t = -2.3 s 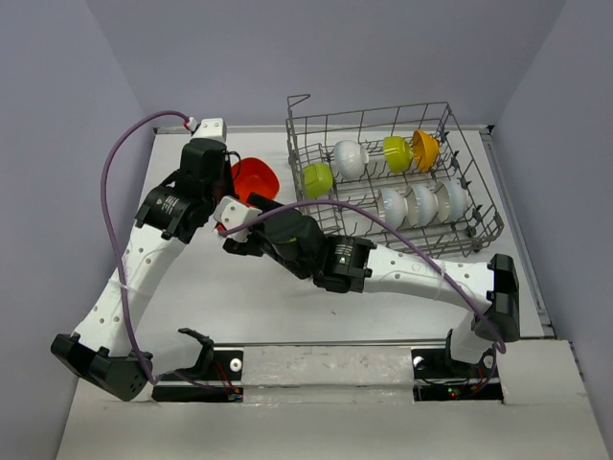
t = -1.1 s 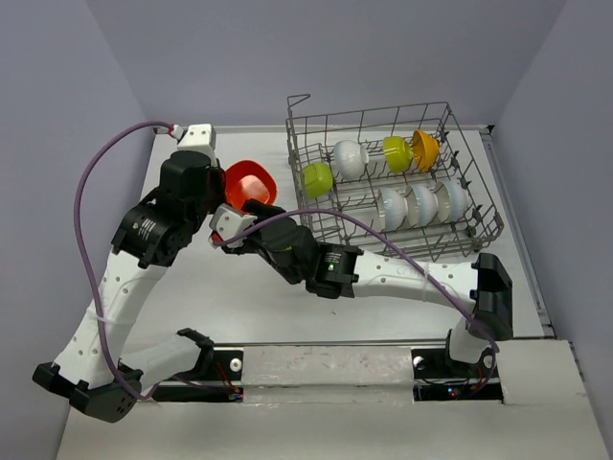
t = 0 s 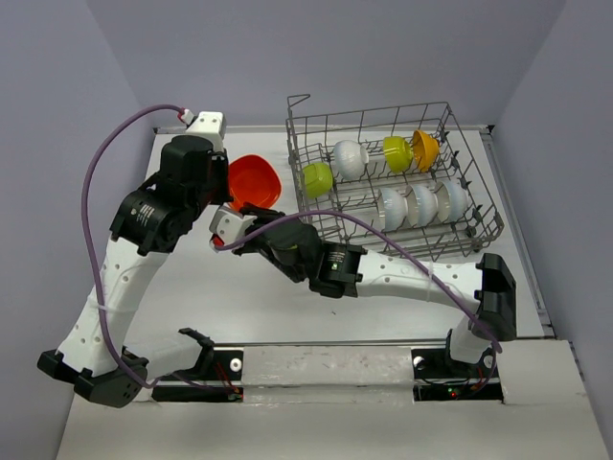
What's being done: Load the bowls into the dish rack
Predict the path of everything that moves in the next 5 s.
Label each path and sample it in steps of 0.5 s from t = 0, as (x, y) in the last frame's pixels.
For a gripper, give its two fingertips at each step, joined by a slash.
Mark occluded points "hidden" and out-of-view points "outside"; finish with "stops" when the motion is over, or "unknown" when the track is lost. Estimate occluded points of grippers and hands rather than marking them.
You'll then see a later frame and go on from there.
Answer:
red-orange square bowl: (254, 182) (267, 183) (297, 165) (371, 123) (421, 99) (378, 129) (355, 163) (345, 176) (335, 187) (324, 198) (322, 193)
robot's left gripper: (224, 179)/(224, 179) (217, 153)/(237, 153) (210, 145)/(235, 143) (203, 135)/(232, 131) (212, 135)/(240, 133) (220, 141)/(247, 140) (226, 143)/(253, 142) (231, 144)/(258, 143) stops
robot's right gripper: (242, 210)/(247, 201) (252, 205)/(252, 205) (261, 199)/(261, 199) (367, 113)/(367, 113) (416, 90)/(416, 90) (371, 128)/(371, 128) (360, 159)/(360, 159) (350, 168)/(350, 168) (329, 186)/(329, 186) (324, 189)/(324, 189) (325, 182)/(325, 182)

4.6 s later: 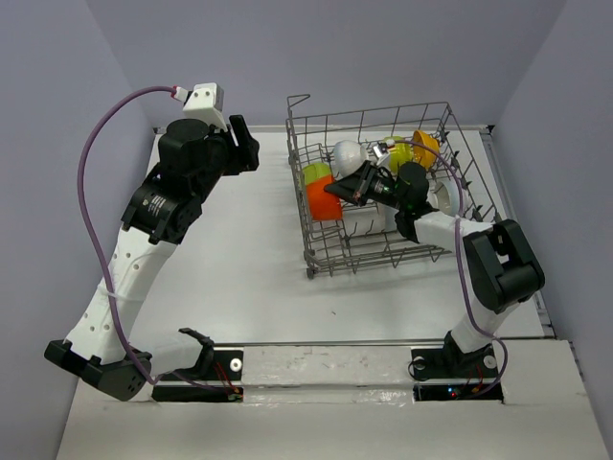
red-orange square bowl: (324, 198) (322, 191) (322, 199) (322, 207) (322, 209) (322, 209) (321, 211) stops
robot's left gripper: (231, 144)/(258, 143) (231, 144)/(258, 143) (235, 145)/(261, 144) (270, 150)/(293, 151) (285, 152)/(304, 152) (288, 156)/(303, 156) (294, 158)/(300, 158) (297, 157)/(299, 157) stops
robot's right gripper: (324, 188)/(324, 188) (326, 182)/(326, 182) (326, 189)/(326, 189) (323, 197)/(323, 197) (322, 197)/(322, 197) (322, 197)/(322, 197) (322, 198)/(322, 198) (323, 201)/(323, 201) (323, 202)/(323, 202) (321, 204)/(321, 204) (326, 202)/(327, 203)

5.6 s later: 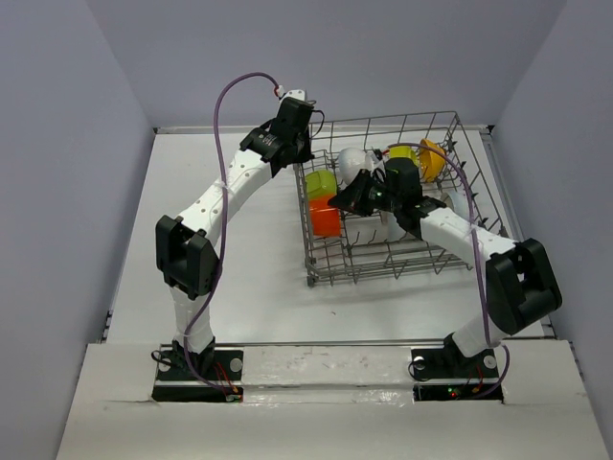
robot's right gripper: (333, 202)/(334, 203) (340, 197)/(342, 198) (357, 201)/(360, 202) (355, 197)/(359, 199) (339, 194)/(345, 196) (332, 198)/(338, 200) (330, 197)/(336, 198) (324, 198)/(331, 200) (326, 198)/(327, 198) (329, 196)/(331, 196) (333, 196)/(335, 196)

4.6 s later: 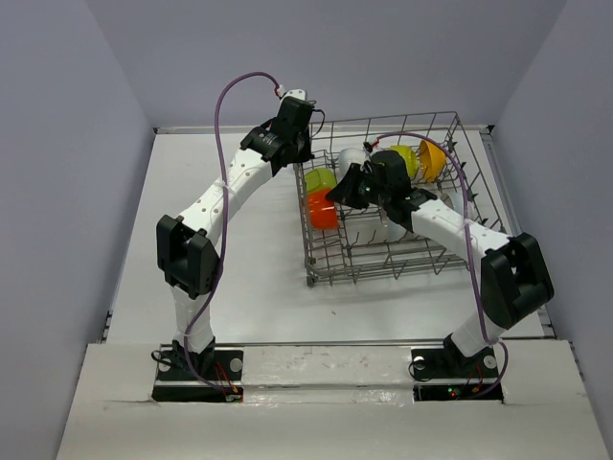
robot's right gripper: (330, 196)/(331, 196) (335, 195)/(337, 195) (343, 199)/(343, 199) (346, 195)/(352, 196) (332, 193)/(341, 195) (324, 197)/(333, 199) (323, 198)/(325, 198) (326, 197)/(326, 198) (329, 200)/(330, 200) (335, 201)/(335, 201) (338, 201)/(338, 201)

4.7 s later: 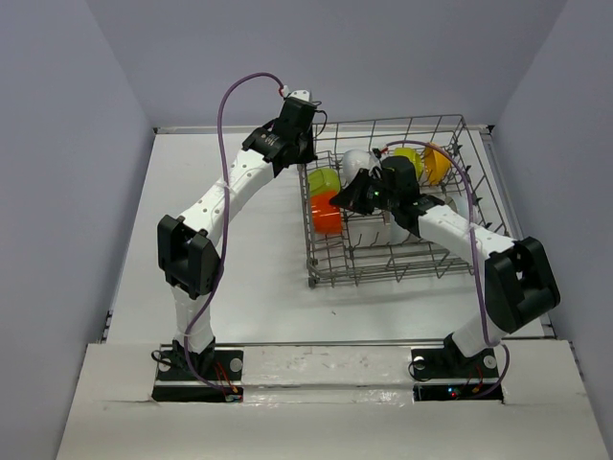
robot's right gripper: (335, 201)/(336, 201) (339, 200)/(340, 201) (369, 196)/(369, 196) (369, 196)/(369, 196) (354, 195)/(358, 197) (340, 197)/(347, 199) (331, 201)/(338, 202) (328, 201)/(334, 203) (329, 202)/(330, 202) (333, 200)/(334, 200) (334, 199)/(335, 200)

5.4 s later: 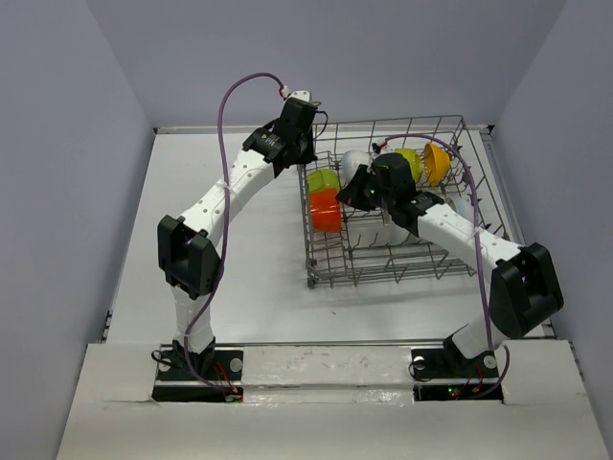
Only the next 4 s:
robot's left gripper: (303, 154)/(305, 154) (304, 154)/(305, 154) (303, 154)/(304, 154) (303, 154)/(304, 154) (302, 155)/(303, 155) (297, 155)/(302, 155) (279, 103)/(309, 101) (246, 137)/(285, 134) (230, 153)/(269, 149)
robot's right gripper: (340, 196)/(341, 196) (345, 194)/(345, 194) (348, 201)/(348, 201) (349, 205)/(349, 205) (353, 208)/(353, 208) (357, 197)/(358, 197) (357, 191)/(372, 192) (397, 163)/(430, 168) (416, 159)/(450, 165)

